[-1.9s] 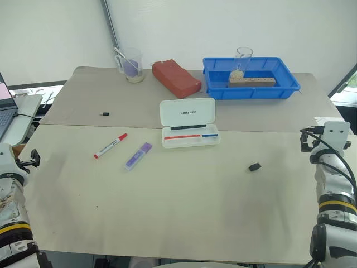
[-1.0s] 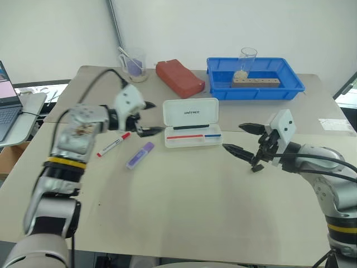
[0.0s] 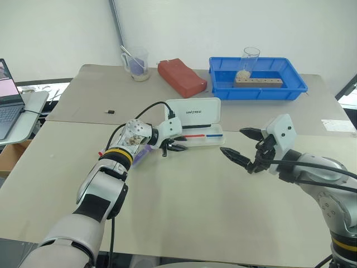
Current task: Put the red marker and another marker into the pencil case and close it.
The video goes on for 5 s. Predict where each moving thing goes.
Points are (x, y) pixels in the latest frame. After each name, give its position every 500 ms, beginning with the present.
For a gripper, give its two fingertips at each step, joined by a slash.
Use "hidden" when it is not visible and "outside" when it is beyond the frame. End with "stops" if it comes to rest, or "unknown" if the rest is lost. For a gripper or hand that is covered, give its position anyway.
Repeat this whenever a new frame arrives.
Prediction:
translucent white pencil case: (190, 123) (194, 124) (196, 140) (192, 149) (192, 154) stops
red and white marker: (112, 145) (112, 145) (112, 145) (112, 145) (112, 145) (112, 145) (112, 145) (112, 145) (114, 134) (154, 134) (173, 143)
left gripper: (188, 149)/(187, 140) (187, 150)/(186, 144) (183, 166)/(182, 162) (180, 177)/(179, 173) (178, 186)/(179, 177) (158, 185)/(159, 163) (128, 154)/(115, 138) (117, 149)/(108, 142) (115, 138)/(111, 134) (151, 138)/(149, 132) (169, 146)/(168, 140)
right gripper: (220, 147)/(239, 130) (219, 150)/(237, 131) (220, 158)/(236, 138) (221, 172)/(234, 149) (220, 172)/(233, 150) (217, 170)/(230, 147) (197, 161)/(208, 133) (186, 155)/(196, 126) (193, 157)/(204, 131) (213, 161)/(226, 136) (217, 163)/(231, 139)

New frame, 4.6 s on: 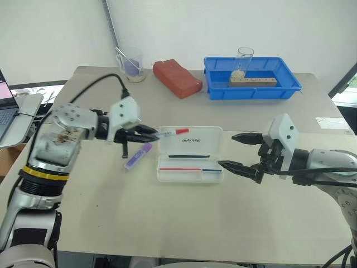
red and white marker: (164, 134) (175, 145) (186, 155) (193, 162) stops
purple highlighter marker: (139, 156) hidden hidden hidden hidden hidden (143, 155) (147, 151) (172, 160) (185, 171) (183, 174)
left gripper: (160, 138)/(158, 132) (171, 148)/(170, 142) (183, 158)/(181, 152) (187, 164)/(184, 158) (171, 163)/(166, 157) (155, 162)/(148, 155) (143, 160)/(138, 154) (146, 158)/(142, 149) (168, 166)/(167, 155) (182, 176)/(181, 166) (180, 183)/(180, 164)
right gripper: (218, 162)/(231, 137) (217, 164)/(232, 140) (217, 165)/(232, 143) (216, 166)/(231, 143) (205, 165)/(218, 139) (195, 164)/(206, 134) (191, 163)/(201, 132) (202, 163)/(214, 136) (210, 169)/(224, 145) (215, 171)/(230, 148) (215, 171)/(230, 147)

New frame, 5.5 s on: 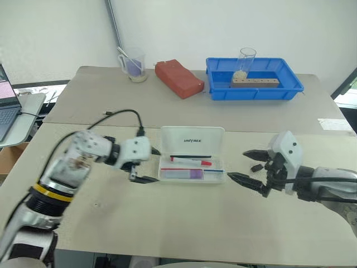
translucent white pencil case: (192, 155) (192, 155) (192, 155) (192, 155) (192, 155) (192, 155) (192, 155) (192, 155) (192, 155) (192, 155) (191, 166)
small black eraser: (256, 167) (256, 167) (256, 167) (255, 169) (224, 171) (216, 173) (215, 175) stops
left gripper: (160, 180)/(161, 155) (183, 165)/(188, 133) (189, 167)/(195, 134) (190, 168)/(195, 135) (177, 184)/(183, 153) (178, 191)/(183, 158) (167, 165)/(168, 142) (147, 122)/(141, 114) (156, 119)/(153, 117) (165, 130)/(163, 125) (171, 152)/(169, 149)
right gripper: (226, 174)/(242, 154) (248, 174)/(259, 154) (254, 179)/(259, 159) (255, 174)/(257, 166) (225, 174)/(226, 168) (217, 177)/(218, 170) (212, 169)/(216, 154) (205, 156)/(215, 130) (209, 146)/(225, 122) (201, 136)/(218, 109) (205, 154)/(219, 129)

